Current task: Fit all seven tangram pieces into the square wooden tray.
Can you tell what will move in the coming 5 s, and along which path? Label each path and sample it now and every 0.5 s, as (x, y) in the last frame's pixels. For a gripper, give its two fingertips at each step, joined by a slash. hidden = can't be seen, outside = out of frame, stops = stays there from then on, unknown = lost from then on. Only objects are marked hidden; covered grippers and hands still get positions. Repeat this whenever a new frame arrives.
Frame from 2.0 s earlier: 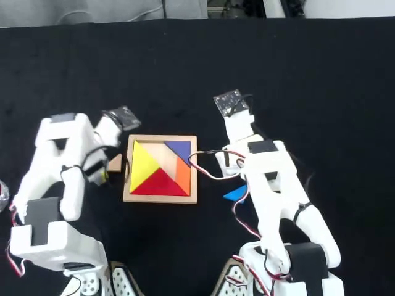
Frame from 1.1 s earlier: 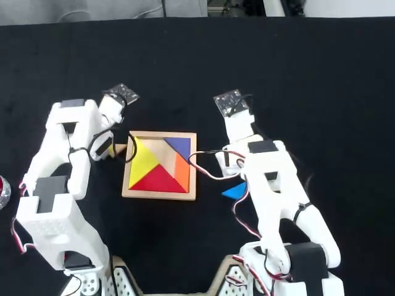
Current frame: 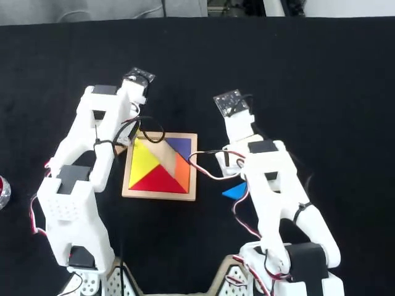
small tan triangle: (117, 148) (109, 158) (104, 164) hidden hidden (113, 167) (138, 165) (162, 163) (176, 162) (172, 166) (170, 164)
left gripper: (128, 133)/(138, 135) (108, 144)/(115, 149) (98, 154)/(106, 161) (102, 159)/(113, 166) (102, 159)/(114, 165) (111, 158)/(123, 163) (134, 157)/(146, 161) (158, 156)/(169, 159) (171, 155)/(183, 158) (170, 159)/(183, 162) (159, 136)/(174, 139)
right gripper: (236, 168)/(248, 165) (236, 168)/(248, 165) (236, 168)/(248, 165) (236, 168)/(248, 165) (236, 168)/(248, 165) (238, 168)/(250, 164) (242, 167)/(254, 164) (246, 165)/(259, 163) stops

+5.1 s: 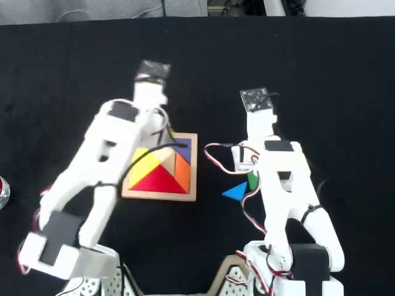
left gripper: (157, 132)/(172, 134) (156, 147)/(168, 150) (157, 154)/(169, 156) (148, 148)/(160, 150) (138, 143)/(151, 145) (129, 138)/(142, 139) (107, 141)/(126, 140) (87, 144)/(109, 142) (77, 147)/(99, 144) stops
right gripper: (249, 165)/(262, 163) (249, 165)/(262, 163) (249, 165)/(262, 163) (249, 165)/(262, 163) (249, 165)/(262, 163) (249, 165)/(262, 163) (248, 164)/(262, 162) (249, 170)/(264, 165) (250, 180)/(268, 171) (250, 184)/(269, 177) (248, 183)/(268, 177)

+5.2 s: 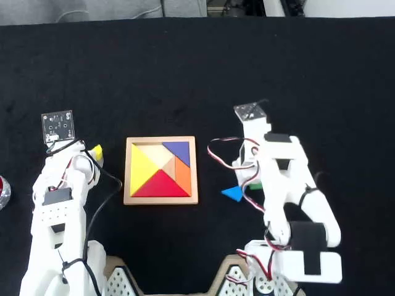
green square: (257, 180) (255, 178) hidden (173, 147) (163, 150) (162, 153) (162, 155) stops
right gripper: (248, 182)/(267, 177) (246, 179)/(265, 175) (215, 151)/(233, 142) (166, 153)/(181, 142) (155, 156)/(170, 144) (155, 158)/(170, 147) (154, 161)/(169, 149) (154, 161)/(170, 149) (149, 154)/(165, 142) (171, 155)/(187, 144) (193, 157)/(209, 146)

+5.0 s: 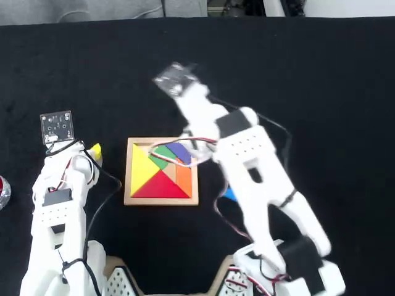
small blue triangle: (233, 193) (233, 193) hidden hidden hidden (232, 194) hidden (160, 144) (148, 155) stops
left gripper: (77, 147)/(99, 144) (77, 147)/(99, 144) (77, 147)/(99, 144) (77, 147)/(99, 144) (77, 147)/(99, 144) (76, 148)/(98, 144) (74, 148)/(95, 144) (65, 149)/(87, 143) (62, 148)/(84, 142) stops
right gripper: (193, 157)/(209, 146) (232, 189)/(240, 174) (239, 202)/(242, 184) (235, 204)/(238, 186) (235, 202)/(237, 187) (228, 193)/(230, 181) (212, 177)/(213, 165) (165, 150)/(167, 139) (154, 147)/(156, 136) (150, 145)/(154, 136) (147, 148)/(153, 140)

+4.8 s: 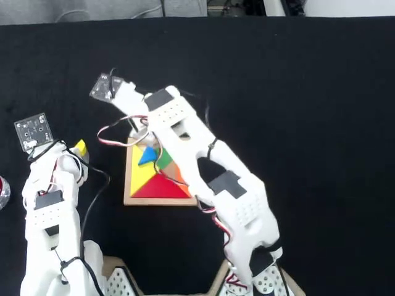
small blue triangle: (147, 156) (148, 157) (150, 159) (151, 161) hidden hidden (147, 147) stops
left gripper: (61, 147)/(82, 140) (61, 147)/(82, 140) (61, 147)/(82, 140) (61, 147)/(82, 140) (61, 147)/(82, 140) (61, 147)/(82, 140) (61, 147)/(82, 140) (61, 147)/(82, 140) (61, 147)/(82, 140) (63, 146)/(85, 140) (68, 140)/(96, 135)
right gripper: (146, 146)/(152, 138) (148, 152)/(154, 144) (155, 152)/(161, 145) (153, 154)/(159, 147) (151, 167)/(156, 160) (152, 158)/(157, 151) (153, 149)/(158, 143) (155, 147)/(161, 142) (155, 153)/(161, 147) (175, 134)/(181, 129) (241, 123)/(249, 120)

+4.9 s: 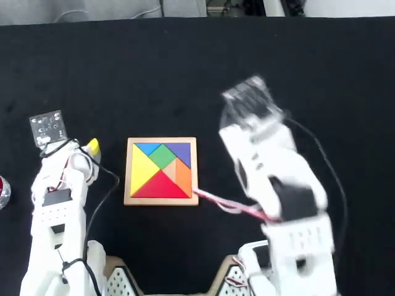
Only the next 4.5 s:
left gripper: (69, 144)/(95, 139) (64, 124)/(99, 121) (69, 133)/(100, 131) (74, 143)/(101, 141) (83, 155)/(110, 155) (94, 184)/(117, 186) (98, 194)/(126, 194) (91, 195)/(117, 192) (88, 195)/(106, 194) (109, 200)/(122, 202)
right gripper: (232, 118)/(240, 115) (276, 142)/(283, 141) (273, 140)/(279, 139) (269, 138)/(276, 137) (256, 152)/(264, 151) (246, 175)/(255, 175) (242, 199)/(251, 198) (242, 203)/(252, 201) stops

